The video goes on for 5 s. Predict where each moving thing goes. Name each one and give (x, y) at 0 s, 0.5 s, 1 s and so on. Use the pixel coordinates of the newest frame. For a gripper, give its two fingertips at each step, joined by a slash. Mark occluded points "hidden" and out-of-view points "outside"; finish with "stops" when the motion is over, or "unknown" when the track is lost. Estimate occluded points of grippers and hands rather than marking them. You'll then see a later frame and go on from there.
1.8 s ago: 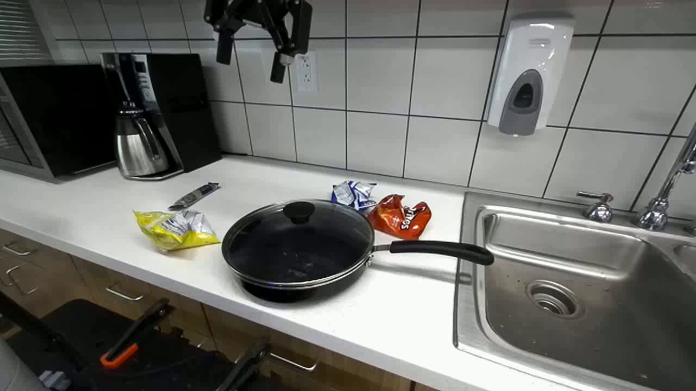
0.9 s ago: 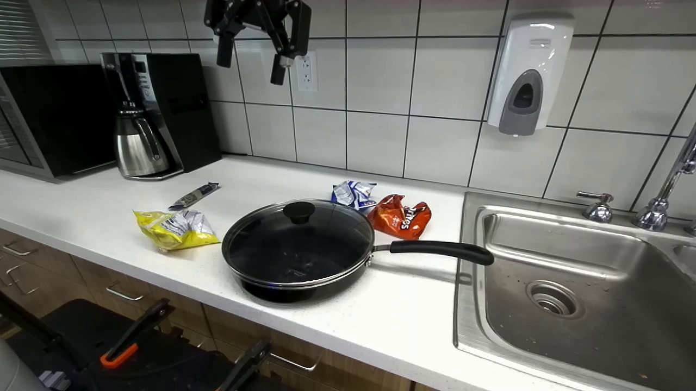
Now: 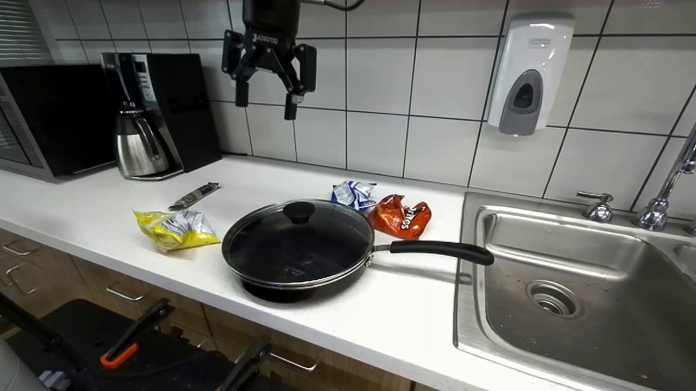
glass lid with black knob: (298, 242) (298, 242) (298, 242) (298, 242) (298, 242) (298, 242) (298, 242) (298, 242) (298, 241) (297, 232) (296, 223)
gripper: (291, 119)/(245, 108) (299, 146)/(256, 135) (304, 169)/(264, 157) (306, 189)/(268, 177) (305, 207)/(270, 194) (310, 216)/(277, 201) (313, 222)/(281, 208) (315, 223)/(284, 208) (311, 223)/(290, 213) (310, 221)/(289, 211) (311, 208)/(290, 200)

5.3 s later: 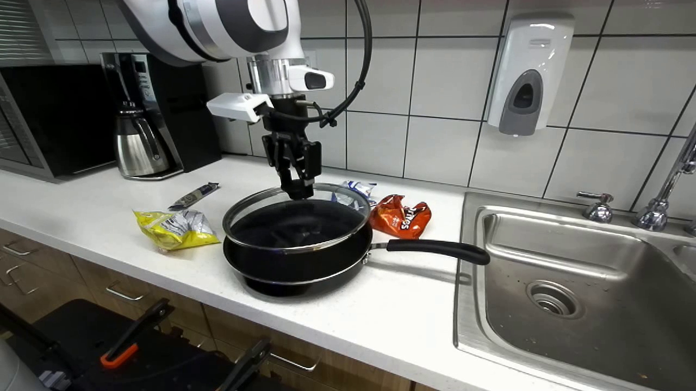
glass lid with black knob: (296, 217) (289, 204) (283, 191) (276, 184) (268, 181) (264, 179) (262, 177) (263, 177) (265, 179) (269, 190) (270, 192)
gripper: (308, 196)/(288, 190) (300, 184)/(282, 178) (293, 170)/(274, 166) (287, 166)/(269, 163) (279, 164)/(261, 162) (272, 162)/(254, 161) (272, 162)/(255, 161) (273, 162)/(256, 161) (273, 163)/(256, 162) (280, 179)/(264, 177) (277, 178)/(261, 176)

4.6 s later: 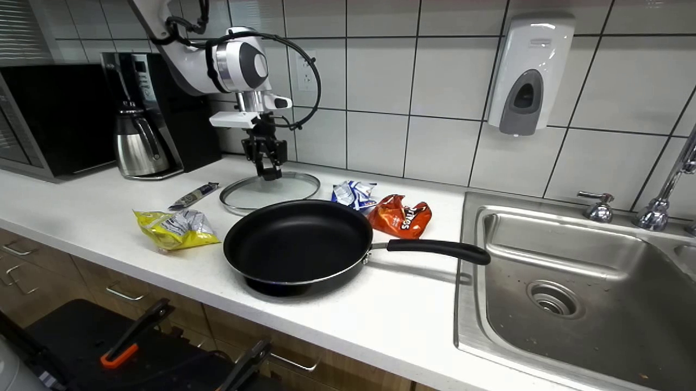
gripper: (278, 178)/(262, 176) (277, 178)/(262, 176) (286, 173)/(264, 169) (277, 165)/(252, 159) (255, 160)/(227, 154) (235, 161)/(205, 154) (222, 166)/(191, 157) (206, 177)/(176, 166) (196, 190)/(169, 178) (194, 209)/(172, 194) (199, 217)/(180, 200)

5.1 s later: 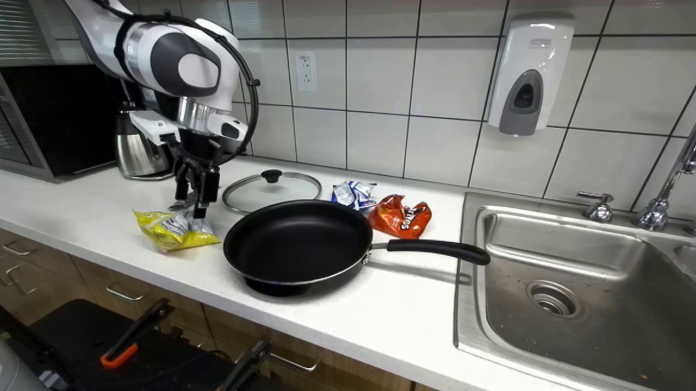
yellow chip bag: (176, 229) (176, 229) (176, 229) (176, 229) (175, 228) (177, 214) (189, 190) (209, 182) (226, 194) (242, 211) (252, 223)
gripper: (200, 217)/(180, 200) (199, 218)/(180, 200) (198, 219)/(180, 202) (191, 222)/(183, 214) (187, 219)/(186, 219) (187, 204)/(187, 204) (198, 174)/(198, 174) (222, 167)/(222, 166) (238, 181)/(238, 180) (252, 199)/(252, 199) (267, 212)/(266, 211)

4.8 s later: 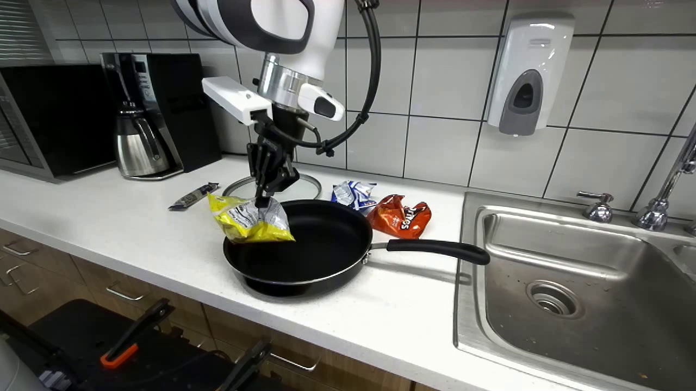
yellow chip bag: (250, 219) (256, 229) (261, 238) (266, 246) (269, 249) stops
gripper: (261, 207)/(261, 206) (271, 220)/(271, 219) (273, 229)/(273, 229) (276, 235)/(276, 234) (280, 239)/(279, 239) (281, 241)/(281, 241) (283, 242)/(282, 241) (294, 243)/(279, 229) (309, 227)/(283, 205) (331, 211)/(302, 192) (338, 208)/(309, 190)

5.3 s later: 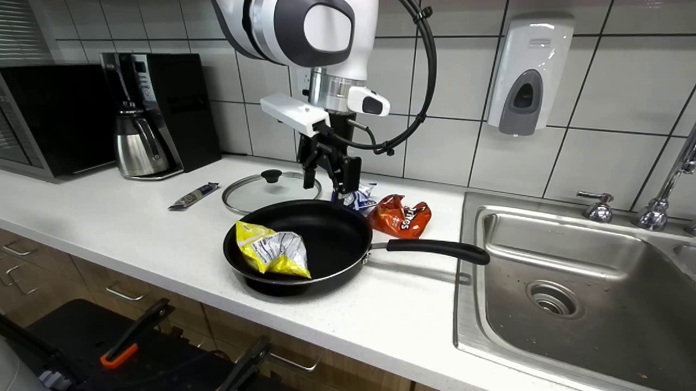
gripper: (338, 209)/(309, 190) (338, 210)/(310, 191) (349, 207)/(323, 190) (354, 203)/(335, 184) (358, 201)/(345, 181) (355, 202)/(347, 183) (356, 203)/(350, 184) (356, 206)/(351, 186) (356, 207)/(351, 188) (354, 204)/(352, 197) (353, 201)/(353, 200)

